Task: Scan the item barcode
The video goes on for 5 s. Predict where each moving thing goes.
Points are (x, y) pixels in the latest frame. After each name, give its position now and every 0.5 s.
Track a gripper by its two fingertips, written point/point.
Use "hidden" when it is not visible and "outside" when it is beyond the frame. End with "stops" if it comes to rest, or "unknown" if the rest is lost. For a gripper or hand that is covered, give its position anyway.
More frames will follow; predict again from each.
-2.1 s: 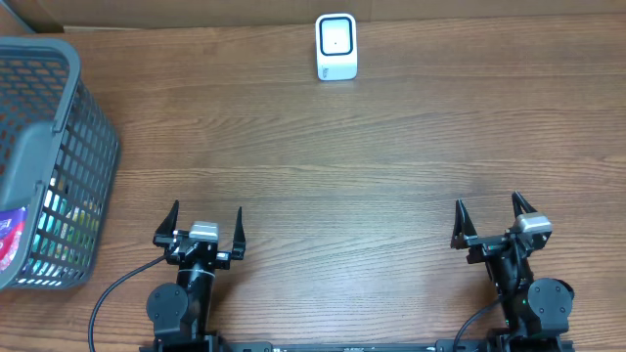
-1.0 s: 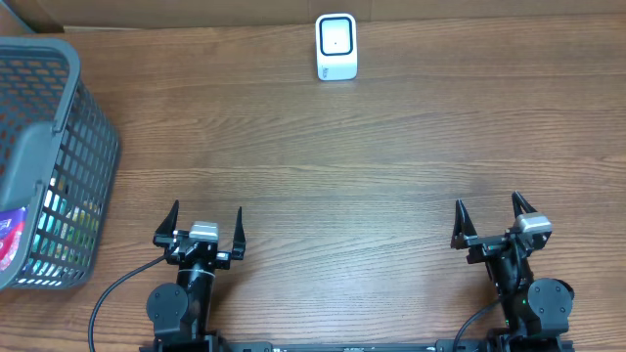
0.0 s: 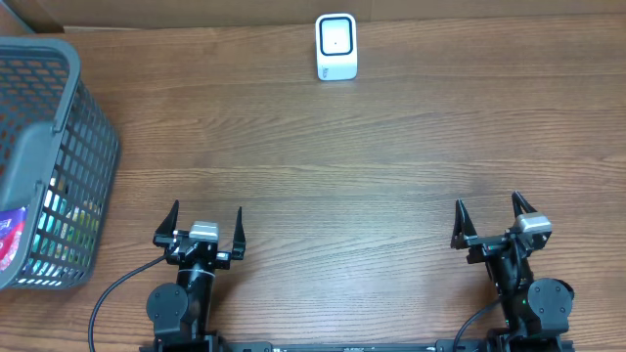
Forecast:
left gripper: (177, 200)/(240, 206) (177, 200)/(240, 206) (177, 200)/(240, 206) (177, 200)/(240, 206) (177, 200)/(240, 206) (177, 200)/(240, 206) (177, 200)/(240, 206) (166, 190)/(233, 195) (164, 163)/(221, 169) (211, 101)/(205, 119) (163, 81)/(162, 97)
right gripper: (459, 199)/(515, 192) (459, 199)/(515, 192) (459, 199)/(515, 192) (459, 199)/(515, 192) (459, 199)/(515, 192) (459, 199)/(515, 192) (460, 198)/(518, 191) (465, 198)/(525, 187) (471, 194)/(534, 178) (472, 169)/(525, 158) (458, 129)/(468, 137)

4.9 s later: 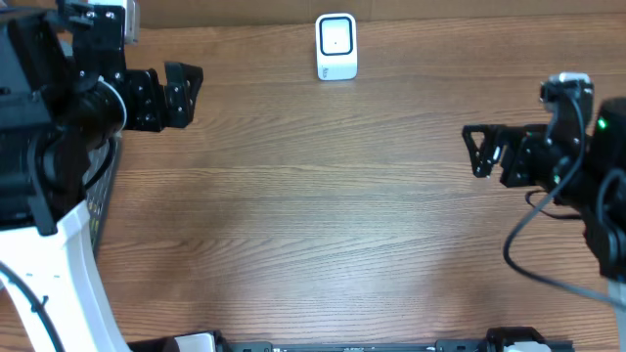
teal packet: hidden (49, 223) (49, 223) (49, 223) (49, 223) (49, 223) (49, 225) (50, 228) hidden (131, 101) (270, 133)
left gripper: (200, 68)/(195, 86) (29, 127)/(41, 139) outside (35, 186)/(51, 199) (34, 189)/(51, 203) (33, 190)/(51, 204) (38, 201)/(49, 209) (41, 211)/(47, 215) outside (131, 81)/(139, 84) (275, 113)/(283, 115)
right gripper: (464, 128)/(473, 137) (438, 134)/(447, 139) (438, 134)/(447, 139) (438, 134)/(447, 139) (438, 135)/(447, 139) (438, 134)/(446, 139) (433, 136)/(442, 140) stops

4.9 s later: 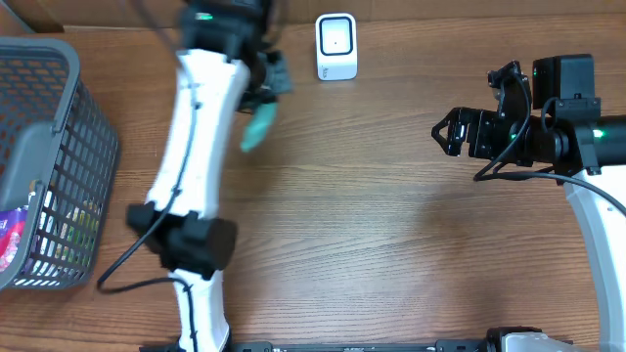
teal packet: (259, 125) (314, 166) (316, 168) (327, 178) (345, 187) stops
red and purple pack: (12, 238) (12, 238) (12, 238) (12, 238) (12, 238) (12, 238) (12, 238) (12, 238) (12, 238) (12, 238) (18, 224)
white tube with gold cap: (44, 231) (44, 231) (44, 231) (44, 231) (44, 231) (44, 231) (44, 231) (44, 231) (44, 231) (44, 231) (50, 217)
left gripper: (264, 104)/(272, 106) (317, 150)/(325, 151) (319, 152)/(327, 153) (332, 158)/(340, 159) (313, 115)/(350, 113) (165, 139)/(191, 143) (18, 163)/(32, 172) outside (0, 203)/(9, 211) (2, 214)/(13, 224) (16, 205)/(28, 214)

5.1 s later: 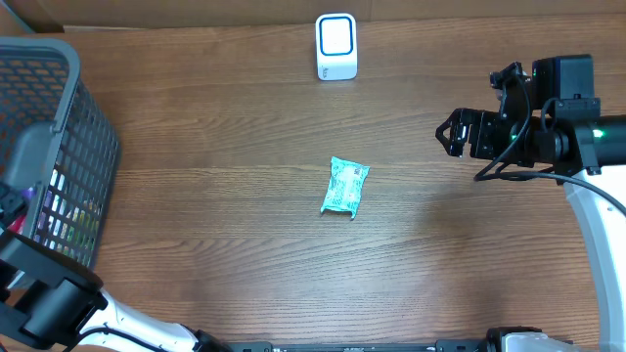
red and purple pack: (20, 220) (17, 212) (17, 212) (18, 214) (20, 216) hidden (152, 117) (300, 171) (314, 183) stops
left gripper: (20, 201)/(31, 211) (22, 188)/(37, 194) (25, 161)/(42, 176) (26, 189)/(41, 196) (29, 200)/(39, 205) outside (151, 97)/(158, 110) (298, 149)/(315, 151) (290, 124)/(326, 125) (114, 59)/(136, 83) (49, 104)/(66, 126)

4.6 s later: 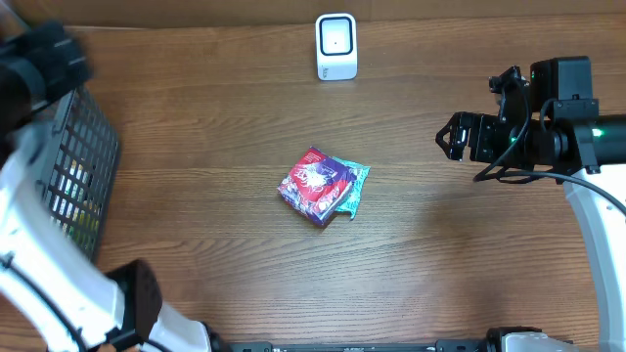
white tube with gold cap: (59, 205) (59, 205) (59, 205) (59, 205) (59, 204) (61, 198) (45, 194) (49, 195) (59, 199) (55, 199) (54, 200)
left gripper: (70, 44)/(88, 74) (43, 120)/(61, 138) (25, 185)/(44, 194) (40, 203)/(65, 211) (45, 202)/(69, 210) (47, 196)/(70, 201) (35, 194)/(52, 191) outside outside (9, 150)/(25, 156) (36, 195)/(60, 196)

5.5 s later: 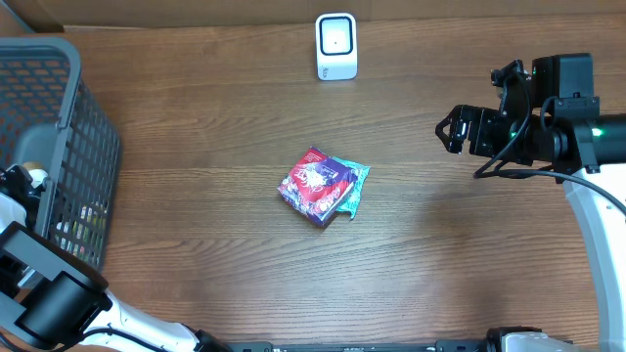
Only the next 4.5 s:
teal packet: (345, 187) (345, 187) (345, 187) (345, 187) (355, 187) (375, 188) stops
red and purple pack: (317, 186) (317, 186) (317, 186) (317, 186) (329, 190) (354, 198) stops
white tube with gold cap: (48, 205) (2, 186) (66, 51) (253, 106) (282, 161) (301, 181) stops
left gripper: (37, 203)/(55, 199) outside (59, 54)/(80, 54) (243, 100)/(263, 110) (269, 158)/(296, 166) (276, 155)/(311, 164) (213, 54)/(233, 81) (86, 57)/(108, 93) outside (27, 180)/(51, 196)

